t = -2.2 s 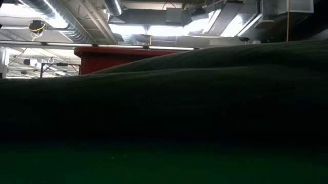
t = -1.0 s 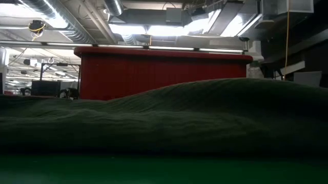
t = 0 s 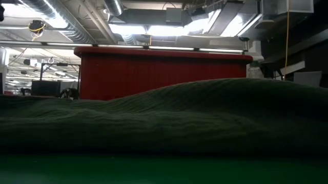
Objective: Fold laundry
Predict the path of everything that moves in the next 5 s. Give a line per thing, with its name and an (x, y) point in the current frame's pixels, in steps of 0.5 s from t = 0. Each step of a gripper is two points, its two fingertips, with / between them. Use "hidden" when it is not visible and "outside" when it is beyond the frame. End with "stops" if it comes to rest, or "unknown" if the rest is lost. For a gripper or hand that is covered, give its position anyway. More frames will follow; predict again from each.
green cloth: (169, 122) (169, 122) (172, 110) (169, 117) (166, 125) (164, 131) (164, 131) (164, 131) (164, 131) (164, 131) (164, 128)
left gripper: outside outside outside outside outside outside (14, 74)/(31, 77) (13, 93)/(29, 95) (2, 109)/(12, 108) (4, 108)/(13, 107) (7, 101)/(16, 100)

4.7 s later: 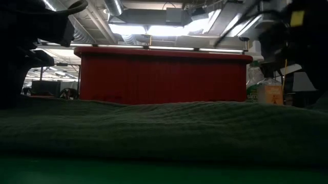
green cloth: (164, 131) (164, 126) (164, 122) (164, 121) (164, 122) (164, 123) (164, 125) stops
left gripper: (5, 108)/(14, 107) (8, 95)/(17, 95) (11, 82)/(20, 82) (26, 80)/(34, 80) (44, 81)/(52, 81) (47, 75)/(54, 75) (50, 69)/(57, 69) (55, 67)/(61, 66) (70, 77)/(76, 78) (110, 83)/(116, 84) (124, 90)/(127, 90)
right gripper: outside outside outside outside outside outside outside outside outside (292, 79)/(298, 78) (235, 88)/(239, 88)

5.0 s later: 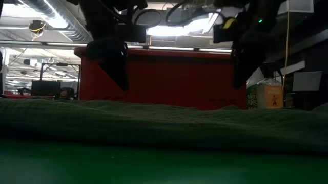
green cloth: (164, 126) (164, 126) (164, 126) (165, 125) (166, 123) (166, 123) (166, 123) (166, 123) (166, 122) (167, 121) (166, 120)
left gripper: (124, 90)/(127, 90) (124, 90)/(127, 90) (124, 90)/(127, 90) (123, 90)/(127, 90) (123, 90)/(127, 90) (143, 89)/(147, 88) (150, 98)/(156, 96) (141, 109)/(149, 108) (135, 107)/(140, 106) (123, 97)/(129, 97) (104, 82)/(111, 81)
right gripper: (235, 88)/(239, 88) (230, 103)/(239, 103) (230, 110)/(238, 110) (231, 100)/(236, 100) (231, 84)/(236, 84) (231, 82)/(236, 82) (232, 82)/(236, 82) (233, 82)/(238, 82) (237, 77)/(242, 77) (247, 68)/(256, 69) (266, 63)/(283, 64)

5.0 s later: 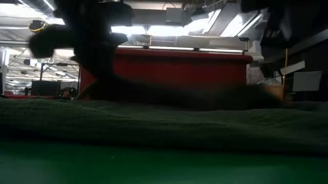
green cloth: (166, 120) (164, 118) (164, 118) (164, 118) (164, 118) (164, 118) (164, 118) (167, 114) (171, 104) (169, 101) (167, 107)
left gripper: (104, 82)/(111, 81) (73, 81)/(82, 79) (67, 80)/(76, 79) (67, 80)/(77, 79) (67, 80)/(77, 78) (68, 79)/(78, 78) (69, 79)/(79, 78) (68, 79)/(78, 77) (52, 78)/(63, 76) (27, 77)/(40, 76) (14, 76)/(34, 78)
right gripper: (266, 63)/(283, 64) (270, 53)/(286, 53) (266, 65)/(279, 64) (266, 88)/(277, 87) (265, 103)/(278, 103) (261, 106)/(273, 107) (265, 102)/(270, 102) (275, 73)/(280, 73) (314, 41)/(320, 41) outside outside

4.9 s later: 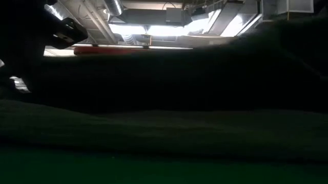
green cloth: (168, 102) (164, 125) (164, 125) (164, 125) (164, 125) (163, 124) (163, 124) (162, 124) (162, 125) stops
left gripper: (14, 76)/(32, 78) (14, 76)/(40, 81) (15, 73)/(37, 79) outside outside (1, 78)/(9, 77) outside outside outside outside (0, 66)/(9, 70)

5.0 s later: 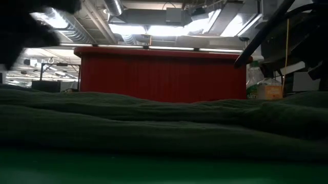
green cloth: (164, 126) (164, 124) (164, 123) (164, 122) (164, 122) (164, 122) (164, 122) (164, 122) (171, 117) (173, 111) (151, 104)
left gripper: (0, 66)/(9, 70) (5, 82)/(15, 84) (11, 98)/(22, 98) (31, 97)/(41, 97) (57, 88)/(64, 88) (62, 86)/(69, 87) (64, 85)/(70, 86) (64, 85)/(70, 86) (64, 85)/(70, 86) (63, 81)/(70, 81) (63, 59)/(68, 59)
right gripper: outside outside (319, 104)/(326, 106) outside outside outside outside outside outside (285, 37)/(291, 40) (194, 18)/(198, 23)

